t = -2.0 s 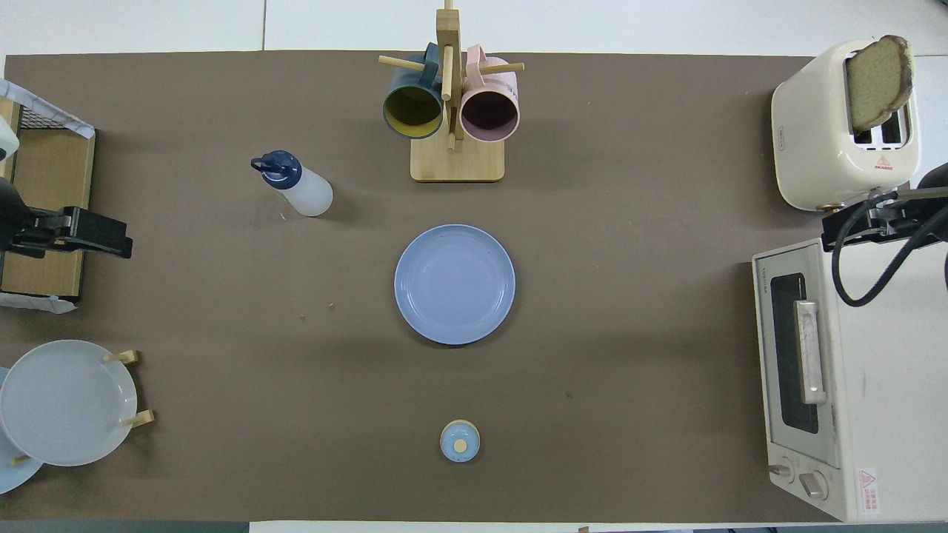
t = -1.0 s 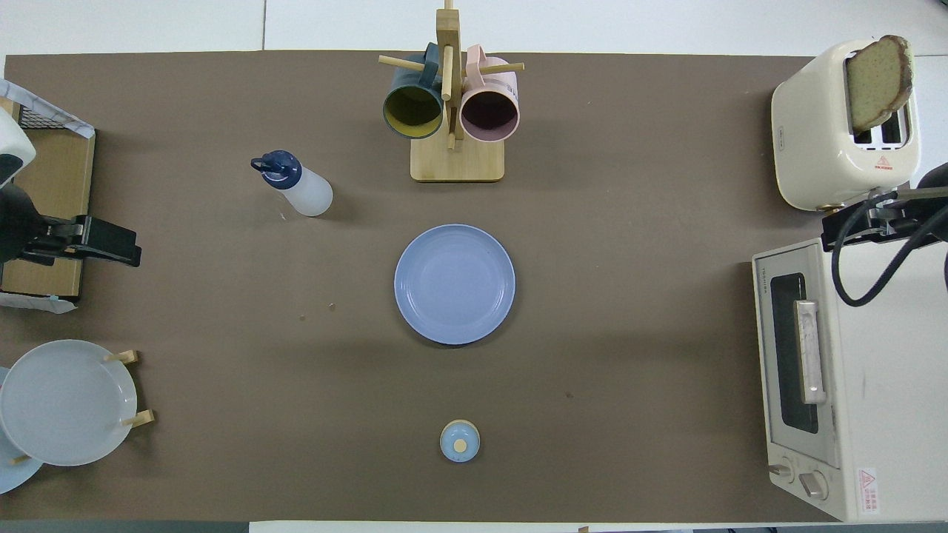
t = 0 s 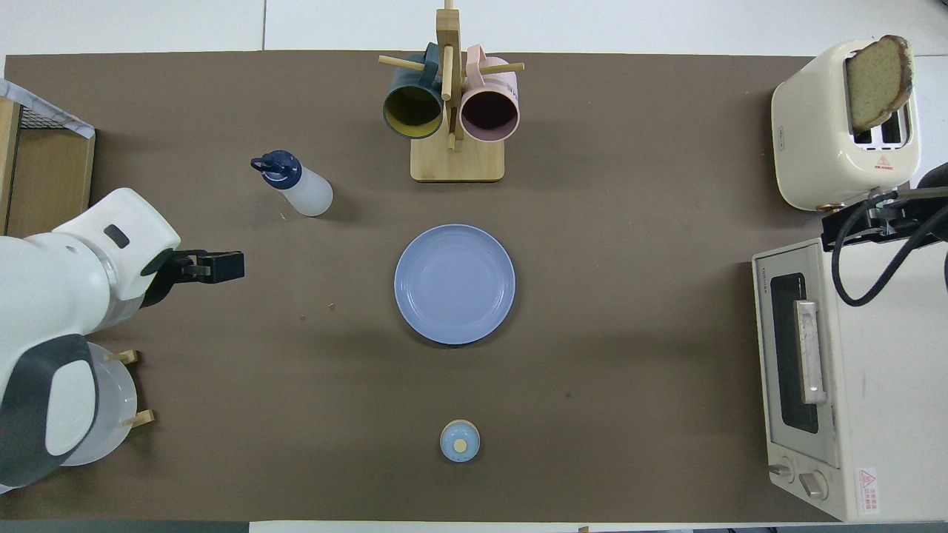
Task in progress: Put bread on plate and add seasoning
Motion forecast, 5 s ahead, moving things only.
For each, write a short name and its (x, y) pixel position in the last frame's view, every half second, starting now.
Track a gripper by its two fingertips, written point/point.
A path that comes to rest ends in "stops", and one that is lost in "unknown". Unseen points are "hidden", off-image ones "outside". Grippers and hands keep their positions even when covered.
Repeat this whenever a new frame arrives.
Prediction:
slice of bread: (874, 89) (874, 89) (874, 89) (874, 89) (874, 89) (874, 89) (873, 89) (879, 88) (868, 87) (752, 128) (623, 205)
robot's left gripper: (233, 256)/(164, 254) (288, 263)/(227, 260) (313, 252)/(258, 247) (328, 248)/(276, 244) (333, 234)/(282, 230) (326, 217)/(275, 215) (322, 200)/(270, 198) (325, 189)/(273, 191) (324, 180)/(273, 184) stops
robot's right gripper: (912, 237)/(828, 240) (911, 237)/(828, 240) (943, 177)/(856, 186) outside/(877, 113) (946, 81)/(871, 90) (941, 76)/(876, 83) (915, 71)/(885, 74) (910, 68)/(903, 69) (917, 52)/(911, 54) (794, 89)/(789, 91) (638, 190)/(633, 191)

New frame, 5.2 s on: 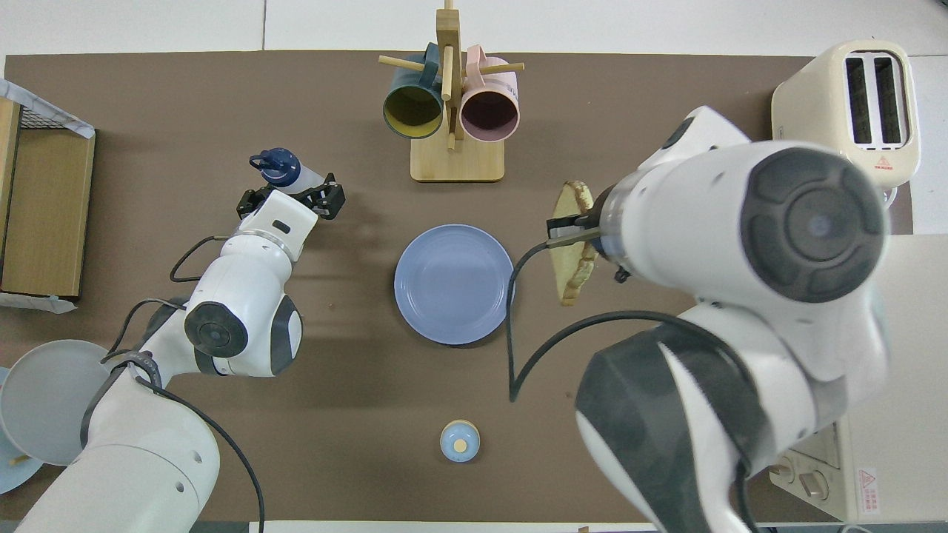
slice of bread: (572, 243) (474, 283) (445, 277) (446, 275) (450, 277) (463, 286) (469, 290) stops
seasoning bottle with blue cap: (296, 182) (295, 182) (295, 176) (286, 172) (268, 154) (248, 146) (218, 170) (208, 222) (251, 267) (285, 303) (298, 315)
robot's left gripper: (328, 175)/(278, 179) (327, 175)/(276, 180) (315, 168)/(288, 171) (305, 163)/(279, 166) (289, 147)/(263, 148) (269, 146)/(242, 143) (240, 180)/(212, 169) (222, 239)/(200, 219) (235, 295)/(222, 267) (281, 330)/(274, 299) (289, 338)/(283, 306)
robot's right gripper: (571, 230)/(566, 230) (484, 270)/(480, 271) (453, 266)/(449, 266) (452, 262)/(448, 263) (464, 276)/(461, 276) (494, 286)/(491, 286) (506, 288)/(488, 288) (534, 283)/(479, 280) (522, 257)/(460, 252) (488, 272)/(414, 254) (449, 286)/(378, 264)

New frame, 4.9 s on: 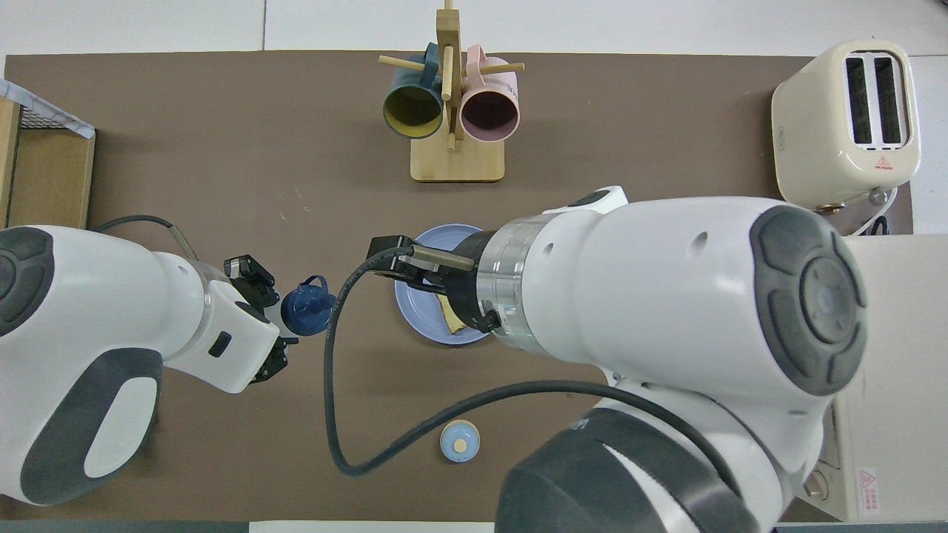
seasoning bottle with blue cap: (298, 314) (301, 320) (303, 322) (304, 323) (305, 323) (305, 323) (306, 323) (307, 323) (308, 322) (310, 321) (319, 323)
robot's left gripper: (289, 338)/(283, 306) (291, 342)/(286, 310) (291, 346)/(287, 314) (295, 347)/(289, 315) (297, 348)/(292, 316) stops
robot's right gripper: (455, 286)/(383, 264) (385, 293)/(330, 280) (355, 302)/(316, 295) (354, 303)/(324, 298) (356, 305)/(328, 300) (354, 305)/(330, 300) (350, 304)/(333, 301) (346, 303)/(337, 301) (346, 299)/(342, 299) (357, 275)/(354, 273) (422, 261)/(378, 240)

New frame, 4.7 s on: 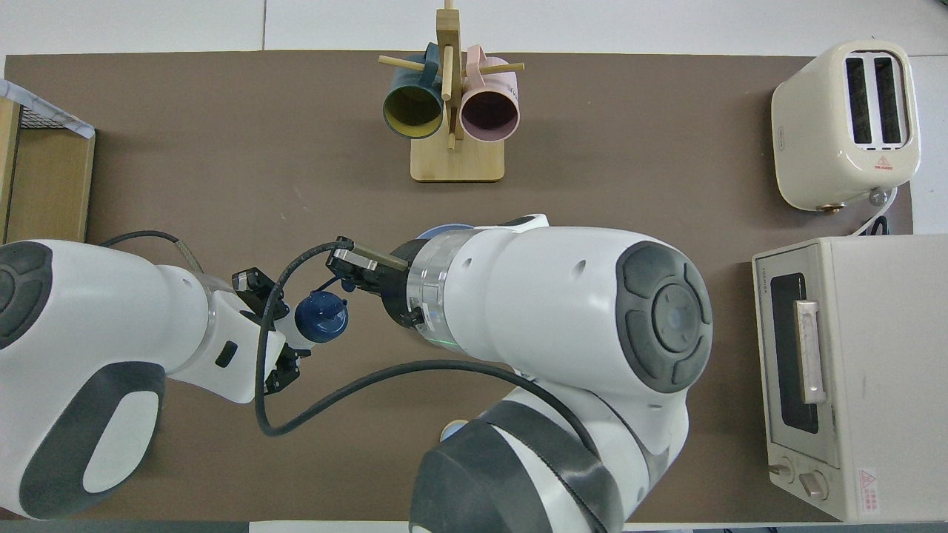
seasoning bottle with blue cap: (310, 321) (323, 323) (339, 325) (362, 326) (387, 322) (411, 323) (416, 327) (411, 326) (410, 314) (372, 270) (385, 273)
robot's left gripper: (301, 350)/(295, 318) (305, 352)/(299, 321) (322, 351)/(314, 318) (346, 343)/(339, 310) (378, 340)/(375, 308) (384, 337)/(388, 307) (390, 329)/(397, 301) (396, 334)/(406, 307) (385, 321)/(397, 294) (334, 260)/(345, 231) (343, 260)/(354, 232)
robot's right gripper: (359, 276)/(352, 273) (483, 244)/(426, 220) (711, 229)/(639, 218) (860, 246)/(777, 246) (888, 260)/(805, 259) (894, 268)/(811, 270) (920, 256)/(836, 258) stops

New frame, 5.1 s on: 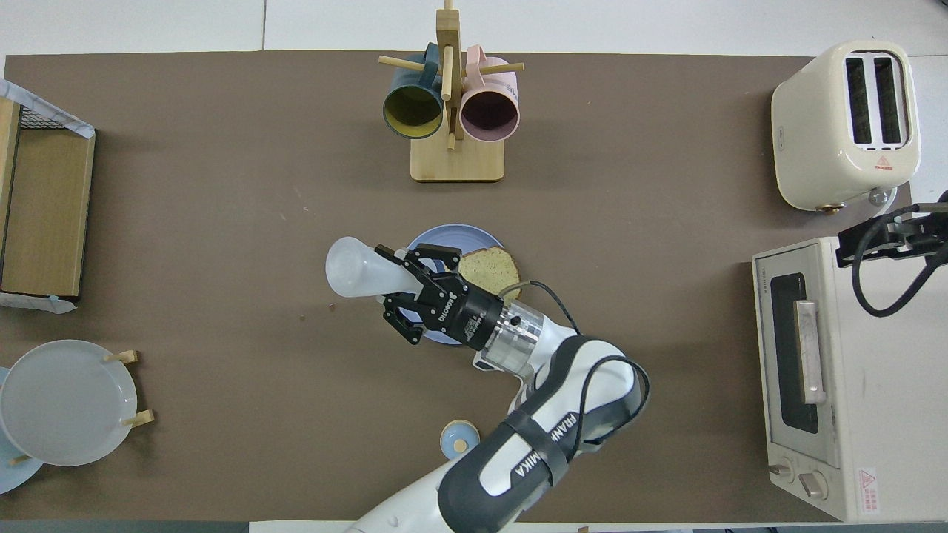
seasoning bottle with blue cap: (388, 275) (471, 380) (453, 357) (418, 307) (380, 253) (441, 321) (393, 275) (385, 268) (365, 269) (302, 251) (272, 210)
robot's left gripper: (360, 275)/(372, 248) (445, 376)/(461, 351) (389, 300)/(401, 273) (307, 219)/(316, 191) (376, 271)/(387, 245) (432, 338)/(446, 313) (369, 276)/(378, 249) (363, 272)/(370, 244) (340, 276)/(341, 246) (291, 259)/(278, 226) (257, 234)/(234, 204)

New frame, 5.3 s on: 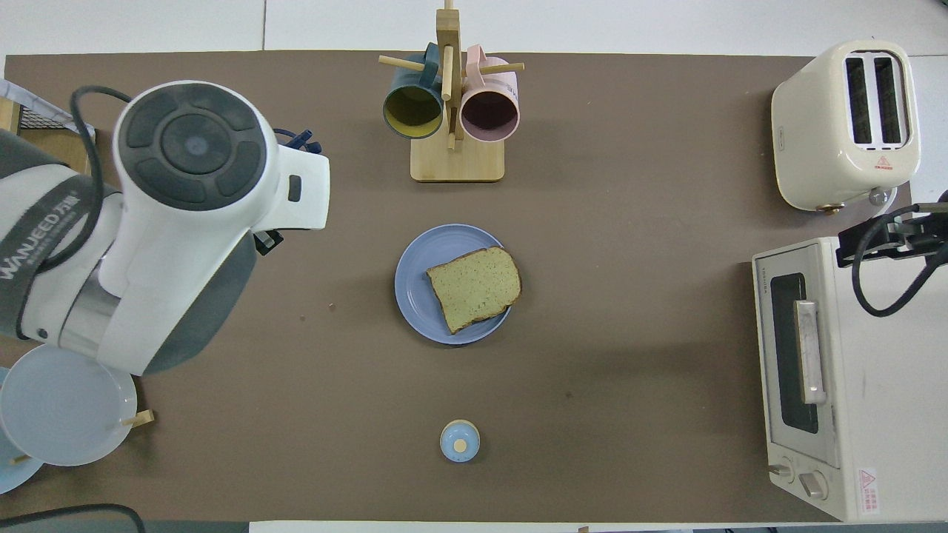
seasoning bottle with blue cap: (255, 185) (234, 184) (233, 178) (238, 185) (257, 198) (275, 210) (282, 214) stops
robot's left gripper: (239, 215)/(212, 188) (244, 204)/(213, 186) (257, 188)/(226, 182) (262, 187)/(232, 185) (284, 190)/(257, 188) (300, 202)/(275, 200) (307, 209)/(282, 207) (302, 211)/(278, 208) (305, 213)/(281, 209) (304, 213)/(283, 209) (314, 219)/(263, 211)

